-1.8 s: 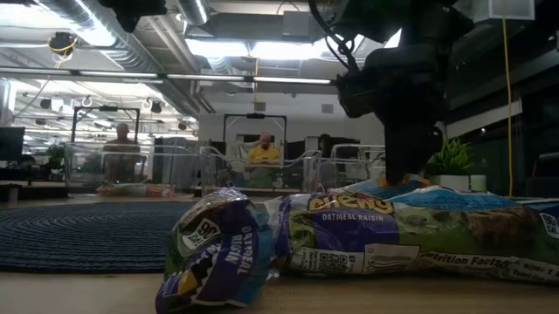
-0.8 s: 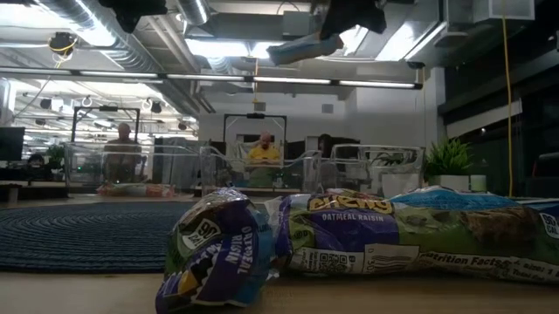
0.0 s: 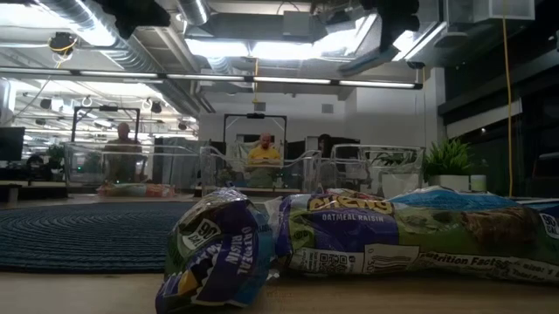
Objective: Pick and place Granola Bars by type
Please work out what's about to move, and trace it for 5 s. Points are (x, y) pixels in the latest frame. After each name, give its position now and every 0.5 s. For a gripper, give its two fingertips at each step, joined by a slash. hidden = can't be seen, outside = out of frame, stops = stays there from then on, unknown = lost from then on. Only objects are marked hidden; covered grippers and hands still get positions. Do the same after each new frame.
blue granola bar: (369, 61) (366, 98) (361, 135) (367, 161) (374, 178) (376, 192) stops
robot's left gripper: (169, 23)/(169, 19) (175, 33)/(175, 29) (180, 42)/(180, 38) (186, 49)/(186, 45) (191, 47)/(191, 43) (191, 47)/(191, 43) (190, 47)/(191, 43) (190, 46)/(190, 43) (190, 44)/(190, 40) (186, 49)/(186, 46) (186, 50)/(186, 46)
robot's right gripper: (384, 52)/(384, 52) (377, 90)/(377, 90) (374, 130)/(374, 130) (373, 154)/(373, 154) (381, 169)/(381, 169) (377, 168)/(379, 169) (355, 108)/(357, 109) (396, 32)/(395, 37) (461, 21)/(457, 29) (540, 106)/(538, 114) outside

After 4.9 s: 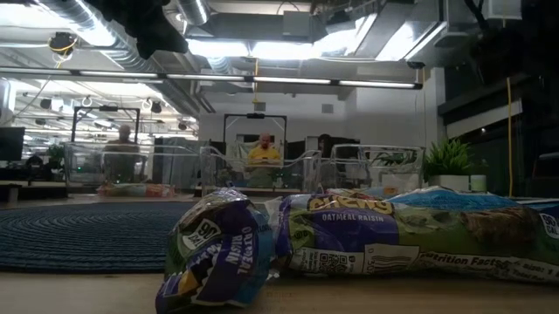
blue and orange granola bar: (535, 210) (535, 210) (534, 208) (517, 158) (482, 82) (445, 48) (409, 14) (374, 22) (368, 77) (363, 118) (361, 139)
robot's right gripper: outside outside outside outside (490, 85)/(490, 86) (423, 21)/(423, 22) (403, 14)/(402, 16) (383, 34)/(383, 35) (378, 84)/(378, 85) (374, 126)/(375, 127) (372, 148)/(373, 148)

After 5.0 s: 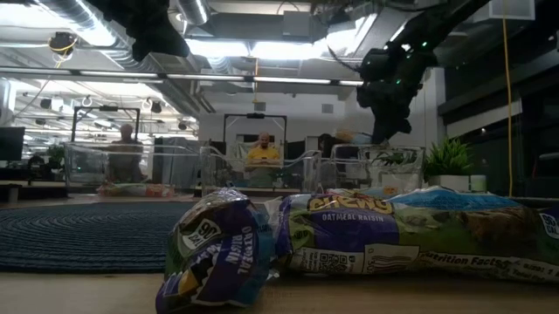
blue and orange granola bar: (361, 139) (362, 159) (364, 178) (372, 189) stops
robot's left gripper: (187, 54)/(188, 50) (187, 54)/(188, 51) (187, 54)/(188, 51) (187, 54)/(188, 51) (187, 54)/(188, 51) (183, 59)/(184, 56) (183, 59)/(183, 56) (183, 59)/(183, 56) (183, 59)/(183, 56) (177, 65)/(177, 62) (172, 69)/(172, 67)
robot's right gripper: (372, 148)/(373, 148) (372, 179)/(372, 179) (370, 179)/(371, 180) (367, 173)/(372, 176) (359, 117)/(362, 122) (377, 79)/(376, 86) (438, 40)/(427, 52) (489, 16)/(471, 35) (515, 54)/(509, 78) (504, 75)/(507, 91) outside

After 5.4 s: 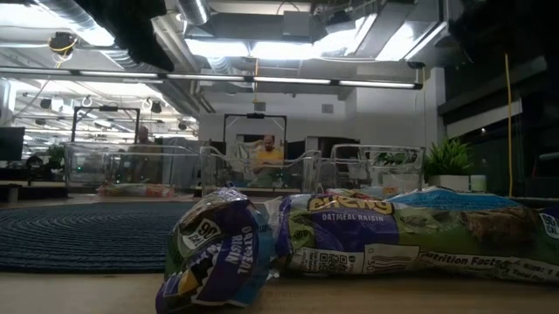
whitish granola bar: hidden hidden hidden hidden (500, 133) (433, 70) (401, 58) (386, 53) (379, 85) (370, 120) (363, 141)
robot's left gripper: (172, 69)/(172, 67) (172, 69)/(172, 67) (172, 69)/(171, 67) (173, 69)/(172, 67) (173, 69)/(172, 67) (172, 69)/(172, 67) (172, 69)/(172, 67) (179, 63)/(179, 61) stops
robot's right gripper: outside outside outside outside (552, 113)/(553, 114) (443, 72)/(444, 73) (402, 55)/(403, 56) (399, 56)/(399, 57) (385, 88)/(385, 88) (383, 128)/(383, 128) (374, 146)/(375, 146)

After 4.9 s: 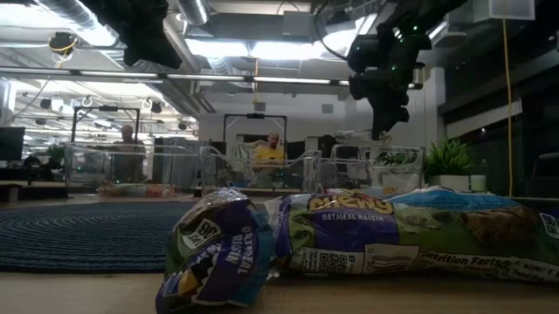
whitish granola bar: (362, 138) (363, 154) (364, 171) (365, 188) stops
robot's left gripper: (178, 66)/(180, 63) (178, 66)/(180, 63) (178, 66)/(180, 63) (178, 66)/(180, 63) (178, 66)/(180, 63) (178, 66)/(180, 63) (178, 66)/(179, 63) (178, 65)/(179, 62) (178, 64)/(178, 61) (167, 73)/(167, 70) (168, 70)/(167, 67)
robot's right gripper: (374, 140)/(375, 141) (371, 163)/(371, 164) (373, 178)/(374, 179) (369, 177)/(372, 179) (362, 165)/(364, 167) (371, 116)/(371, 118) (394, 45)/(387, 51) (387, 11)/(377, 19) (390, 38)/(363, 52) (392, 118)/(357, 127) (415, 190)/(377, 189)

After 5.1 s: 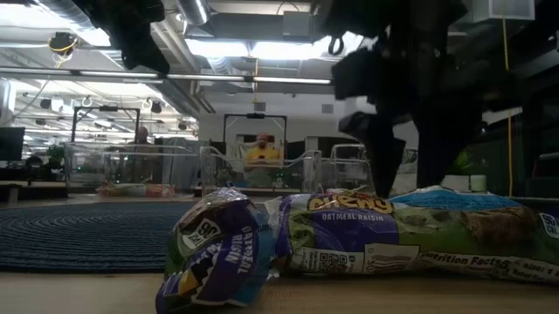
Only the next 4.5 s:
red and green granola bar: (370, 203) (367, 203) (365, 162) (364, 120) (335, 72) (307, 69) (292, 66) (281, 62) (275, 60) (273, 59)
robot's left gripper: (168, 71)/(167, 68) (168, 71)/(167, 67) (168, 70)/(167, 67) (168, 70)/(168, 67) (169, 66)/(169, 62) (195, 37)/(194, 33) (222, 46)/(222, 34) (248, 48)/(249, 34) (255, 46)/(258, 34) (255, 44)/(256, 41)
robot's right gripper: (419, 204)/(380, 201) (413, 234)/(390, 229) (407, 169)/(404, 169) (391, 129)/(390, 130) (356, 90)/(356, 91) (327, 84)/(327, 85) (297, 80)/(297, 80) (292, 78)/(292, 78) (289, 76)/(289, 76) (287, 74)/(286, 75)

